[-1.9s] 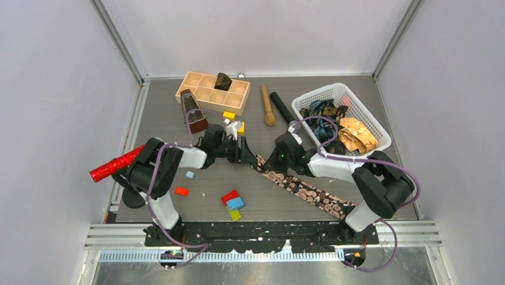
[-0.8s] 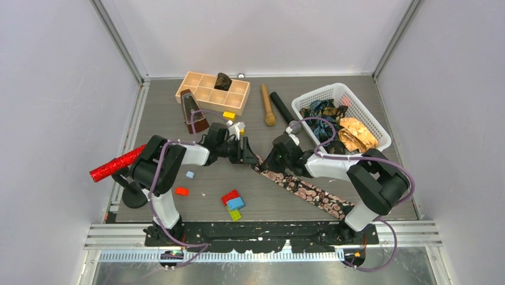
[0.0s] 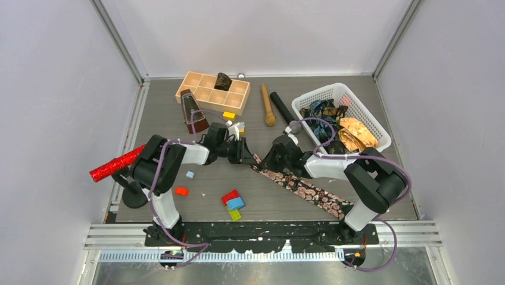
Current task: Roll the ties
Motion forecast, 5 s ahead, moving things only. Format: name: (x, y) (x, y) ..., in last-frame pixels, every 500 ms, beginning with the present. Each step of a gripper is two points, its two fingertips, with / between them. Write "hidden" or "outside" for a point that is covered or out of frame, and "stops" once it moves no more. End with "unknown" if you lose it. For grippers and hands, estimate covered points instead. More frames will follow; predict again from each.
dark floral tie: (307, 191) (307, 191) (307, 191) (307, 191) (307, 191) (305, 192) (304, 194) (302, 194) (300, 194) (298, 194) (296, 194)
robot's right gripper: (260, 165)/(262, 166) (265, 166)/(270, 168) (289, 172)/(292, 173) (302, 175)/(305, 176) (301, 177)/(304, 177) (298, 181)/(300, 182) (297, 183)/(299, 183) stops

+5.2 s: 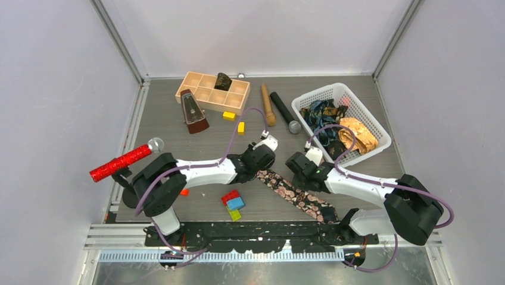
robot's left gripper: (247, 158)/(251, 161) (249, 160)/(253, 163) (251, 161)/(255, 166) (250, 163)/(259, 170) (253, 165)/(262, 173) (256, 166)/(264, 174) (256, 167)/(264, 174) (257, 165)/(266, 173) (256, 164)/(268, 173) (257, 161)/(270, 171) (236, 145)/(251, 147)
robot's right gripper: (295, 184)/(297, 185) (294, 184)/(298, 185) (296, 182)/(301, 184) (297, 184)/(302, 185) (297, 184)/(302, 186) (297, 184)/(302, 186) (297, 184)/(303, 186) (297, 184)/(303, 186) (297, 181)/(303, 183) (296, 173)/(302, 176) (272, 168)/(274, 169)

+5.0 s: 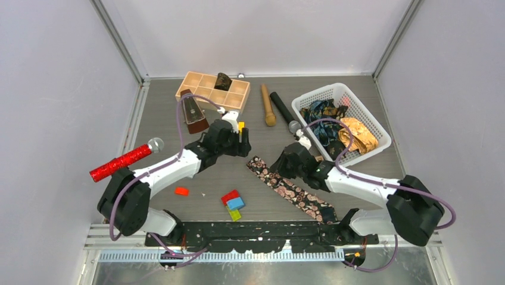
dark floral tie: (294, 193) (294, 193) (294, 193) (294, 193) (294, 193) (294, 193) (294, 193) (295, 193) (295, 193) (295, 192) (290, 183)
robot's left gripper: (236, 145)/(251, 147) (240, 151)/(252, 151) (244, 153)/(255, 154) (246, 155)/(256, 155) (248, 156)/(258, 157) (250, 161)/(260, 162) (252, 164)/(260, 165) (254, 167)/(261, 168) (256, 167)/(261, 167) (256, 165)/(260, 166) (250, 158)/(255, 159)
robot's right gripper: (271, 168)/(274, 169) (257, 166)/(259, 167) (260, 166)/(262, 167) (262, 167)/(264, 168) (265, 170)/(267, 171) (265, 170)/(267, 171) (265, 170)/(267, 171) (265, 170)/(267, 171) (265, 170)/(267, 171) (268, 167)/(272, 169) (288, 173)/(292, 175)

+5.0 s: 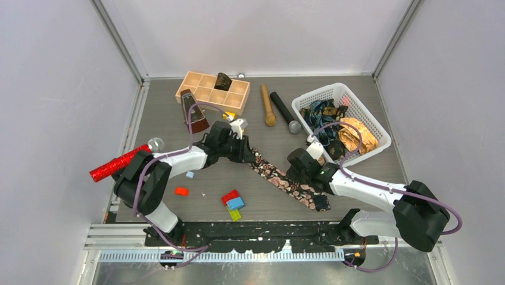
robot's left gripper: (251, 158)/(255, 159) (248, 161)/(253, 162) (245, 158)/(250, 160) (244, 158)/(249, 160) (246, 159)/(251, 162) (246, 157)/(251, 161) (247, 158)/(252, 162) (248, 159)/(257, 168) (252, 162)/(260, 171) (255, 164)/(263, 173) (256, 165)/(264, 174)
robot's right gripper: (288, 173)/(292, 175) (302, 174)/(305, 175) (304, 178)/(307, 179) (301, 184)/(303, 185) stops

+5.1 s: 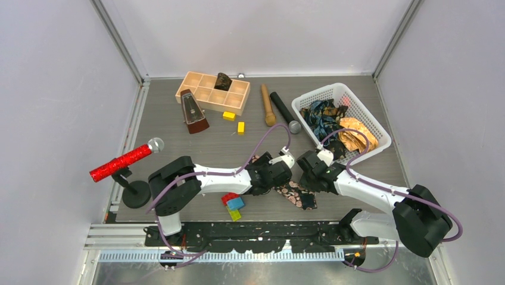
robot's left gripper: (256, 165)/(265, 175) (257, 167)/(266, 177) (257, 166)/(268, 177) (259, 164)/(271, 175) (258, 158)/(272, 169) (237, 144)/(252, 148) (240, 147)/(253, 149) (243, 150)/(256, 151) (247, 154)/(259, 156) (253, 161)/(263, 163) (255, 164)/(263, 165)
robot's right gripper: (301, 185)/(303, 186) (301, 184)/(304, 186) (301, 183)/(304, 185) (302, 177)/(304, 178) (299, 174)/(302, 175) (274, 166)/(275, 166) (262, 163)/(263, 163) (262, 165)/(263, 165) (267, 168)/(267, 168) stops

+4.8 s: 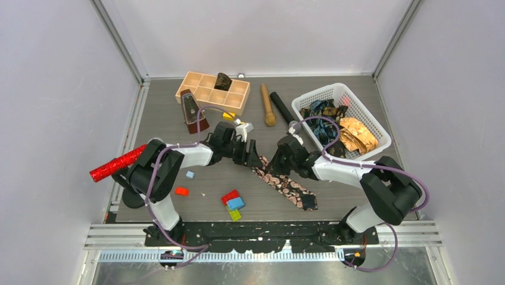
dark floral tie: (283, 184) (283, 184) (283, 186) (280, 183) (276, 180) (271, 177) stops
robot's left gripper: (254, 163)/(263, 165) (256, 164)/(263, 165) (257, 163)/(262, 164) (257, 163)/(262, 165) (249, 161)/(255, 164) (243, 158)/(249, 161) (245, 157)/(250, 161) (244, 157)/(252, 166) (250, 160)/(259, 169) (254, 163)/(264, 173) (256, 165)/(266, 174)
robot's right gripper: (267, 168)/(268, 169) (267, 168)/(267, 169) (266, 169)/(267, 169) (279, 169)/(281, 169) (285, 175)/(286, 176) stops

